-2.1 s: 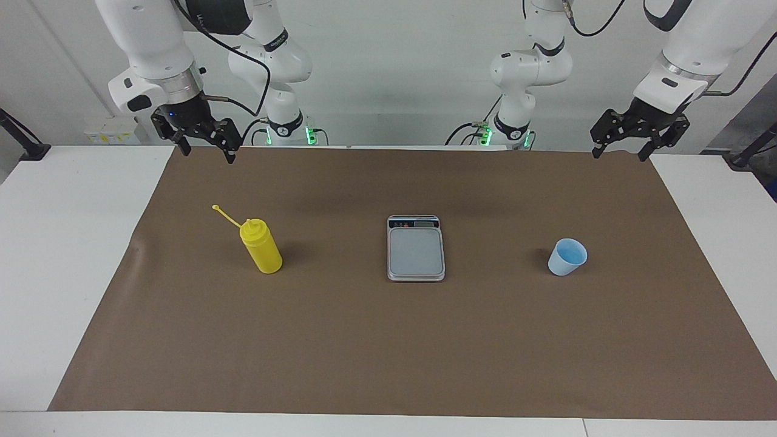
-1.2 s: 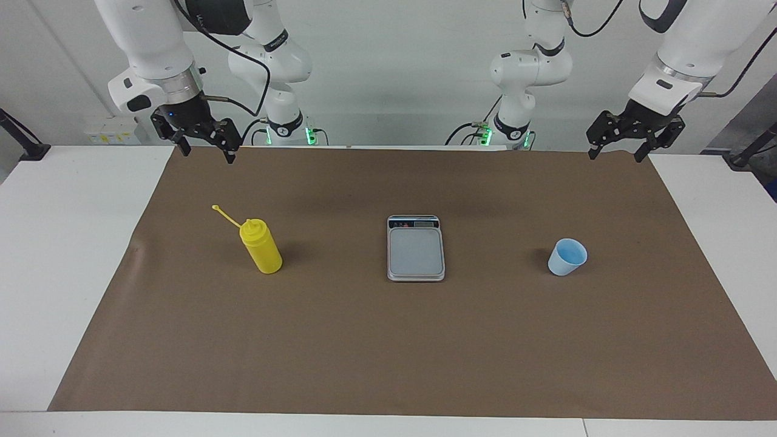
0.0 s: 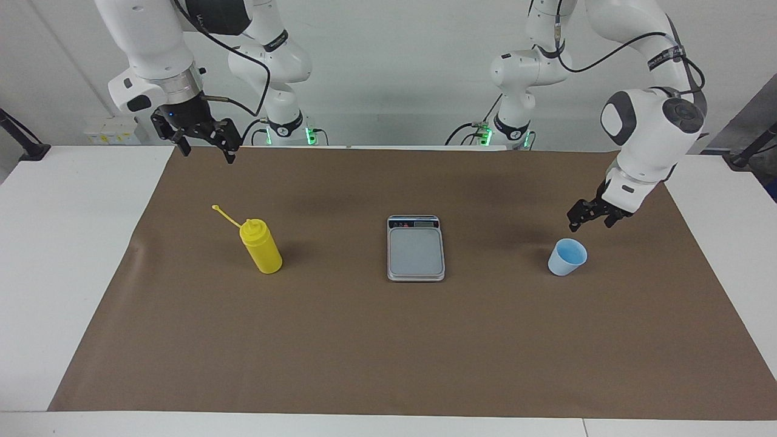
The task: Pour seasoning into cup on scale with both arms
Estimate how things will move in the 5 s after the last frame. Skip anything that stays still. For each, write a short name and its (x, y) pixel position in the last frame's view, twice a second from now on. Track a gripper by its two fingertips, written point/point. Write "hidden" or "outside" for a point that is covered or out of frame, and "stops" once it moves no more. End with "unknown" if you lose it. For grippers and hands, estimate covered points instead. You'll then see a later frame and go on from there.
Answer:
light blue cup: (567, 257) (567, 257) (566, 256) (566, 251) (579, 242) (544, 224) (510, 222) (434, 234) (419, 240) (422, 245) (421, 247)
robot's left gripper: (575, 230)/(608, 225) (568, 245)/(598, 239) (562, 256)/(589, 249) (571, 255)/(575, 255) (590, 246)/(592, 246) (563, 228)/(565, 228) (485, 228)/(487, 228) (437, 236)/(439, 235) (430, 243)/(431, 242) stops
robot's right gripper: (189, 153)/(230, 160) (189, 153)/(230, 160) (189, 153)/(230, 160) (189, 153)/(230, 160) (189, 153)/(230, 160) (189, 153)/(230, 160) (189, 153)/(230, 160) (190, 154)/(231, 161) (188, 156)/(231, 159) (187, 158)/(229, 159) (176, 177)/(215, 167)

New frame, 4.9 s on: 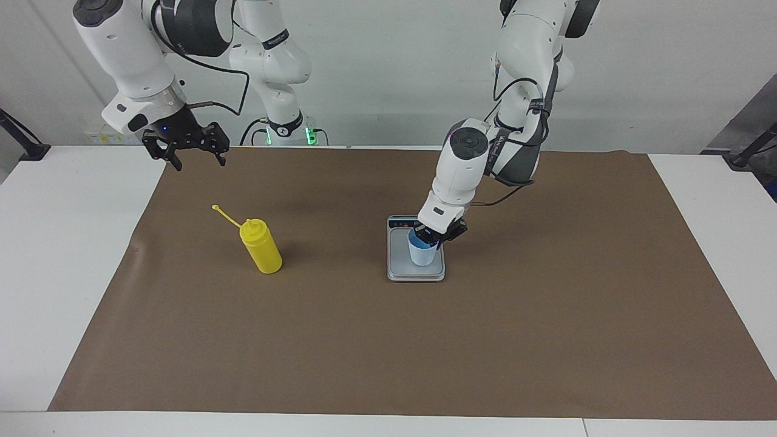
yellow squeeze bottle: (260, 245) (260, 245) (260, 245) (260, 245) (260, 245) (260, 245) (261, 247) (271, 256) (301, 259) (329, 258) (332, 260)
robot's left gripper: (431, 249)/(432, 249) (421, 249)/(440, 247) (456, 236)/(491, 232) (518, 216)/(557, 216) (562, 194)/(603, 195) (585, 170)/(629, 171) (588, 173)/(631, 177) (585, 166)/(626, 169) (588, 163)/(630, 166) stops
robot's right gripper: (176, 172)/(216, 165) (176, 193)/(211, 176) (191, 214)/(220, 190) (206, 237)/(231, 212) (234, 254)/(255, 229) (255, 260)/(276, 233) (260, 264)/(281, 237) (272, 273)/(286, 258) (309, 276)/(321, 265) (346, 271)/(355, 264) (345, 276)/(352, 269)

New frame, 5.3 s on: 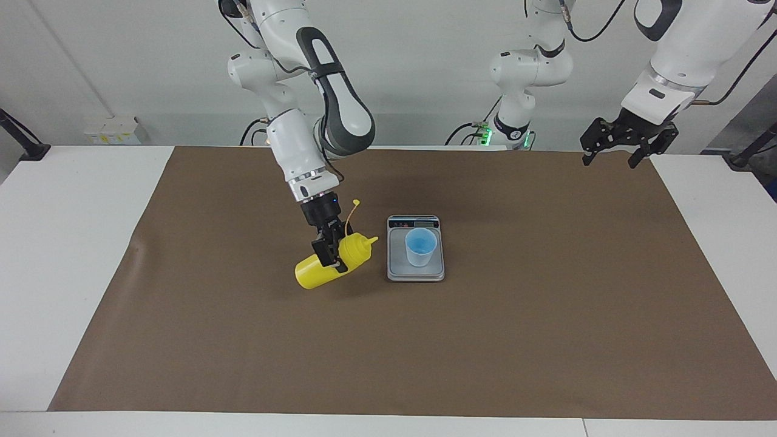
yellow squeeze bottle: (334, 261) (323, 268) (327, 263) (342, 254) (352, 254) (358, 254) (365, 252) (371, 251) (372, 251) (364, 249) (343, 244)
robot's right gripper: (344, 279)/(349, 272) (335, 284)/(337, 275) (341, 280)/(341, 271) (354, 272)/(352, 263) (367, 273)/(363, 264) (377, 270)/(369, 262) (383, 268)/(374, 260) (386, 267)/(377, 260) (386, 267)/(377, 260) (382, 269)/(373, 261) (364, 264)/(357, 256)

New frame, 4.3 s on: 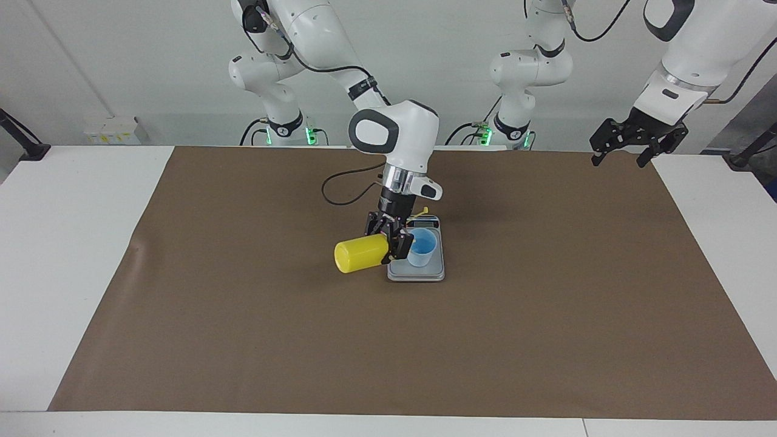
yellow squeeze bottle: (371, 251) (351, 246) (328, 242) (300, 244) (280, 245) (271, 246) (263, 253) (261, 260) (259, 263) (256, 262) (252, 261)
robot's right gripper: (384, 268)/(375, 261) (372, 267)/(363, 260) (344, 261)/(341, 253) (312, 263)/(316, 251) (290, 264)/(298, 251) (281, 264)/(292, 251) (270, 270)/(280, 258) (272, 279)/(282, 267) (267, 277)/(276, 265) (265, 275)/(277, 260) (239, 276)/(264, 249)

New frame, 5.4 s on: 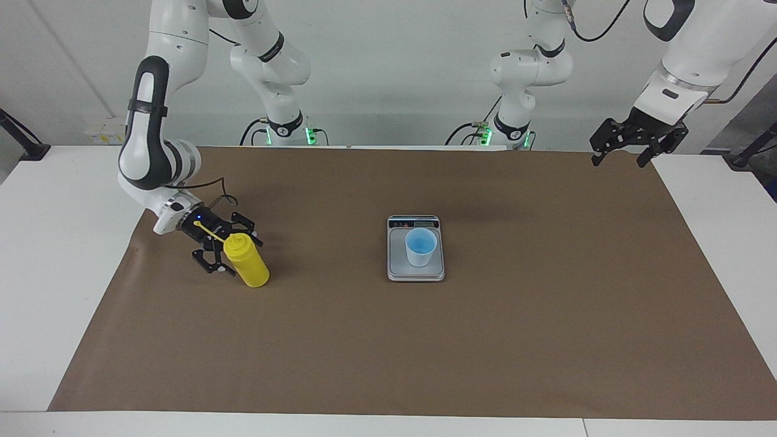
robot's right gripper: (232, 266)/(254, 240) (201, 255)/(221, 230) (161, 235)/(187, 210) (164, 219)/(197, 195) (187, 189)/(230, 178) (192, 180)/(238, 183) (195, 162)/(237, 168) (186, 161)/(227, 166) (192, 161)/(235, 166) (189, 161)/(231, 166) (183, 161)/(225, 166)

